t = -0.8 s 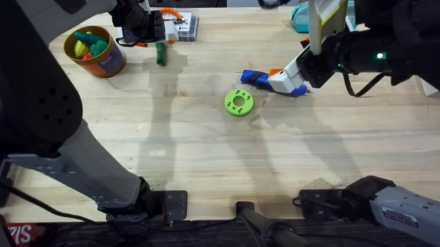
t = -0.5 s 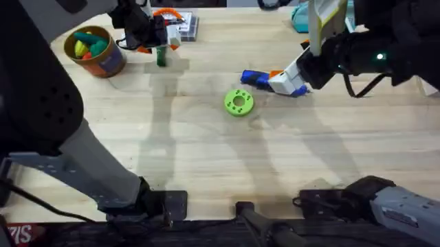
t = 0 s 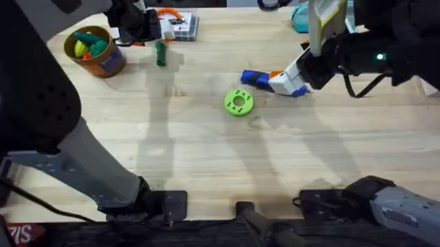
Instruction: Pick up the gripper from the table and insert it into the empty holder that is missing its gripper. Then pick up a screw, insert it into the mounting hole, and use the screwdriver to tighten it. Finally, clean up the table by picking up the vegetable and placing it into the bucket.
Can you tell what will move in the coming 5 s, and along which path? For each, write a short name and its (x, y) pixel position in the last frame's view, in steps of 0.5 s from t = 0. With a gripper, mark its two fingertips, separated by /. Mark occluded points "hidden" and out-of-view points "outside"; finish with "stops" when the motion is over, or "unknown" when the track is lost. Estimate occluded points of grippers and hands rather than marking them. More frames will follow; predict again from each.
small green toy vegetable: (161, 54) (161, 54) (161, 54) (158, 48) (109, 23) (79, 18) (79, 33) (80, 49) (79, 48) hidden hidden
robot's left gripper: (147, 43)/(165, 39) (152, 52)/(169, 49) (153, 54)/(170, 51) (161, 53)/(161, 53) (129, 8)/(129, 8) (53, 30)/(53, 30) (76, 49)/(79, 48) (60, 54)/(90, 36) (76, 5)/(119, 1) (120, 45)/(160, 62) (128, 72)/(166, 89)
robot's right gripper: (275, 73)/(303, 47) (275, 73)/(303, 47) (275, 73)/(303, 47) (275, 73)/(303, 47) (275, 73)/(303, 47) (275, 73)/(303, 47) (276, 77)/(303, 51) (276, 79)/(304, 53) (275, 78)/(305, 56) stops

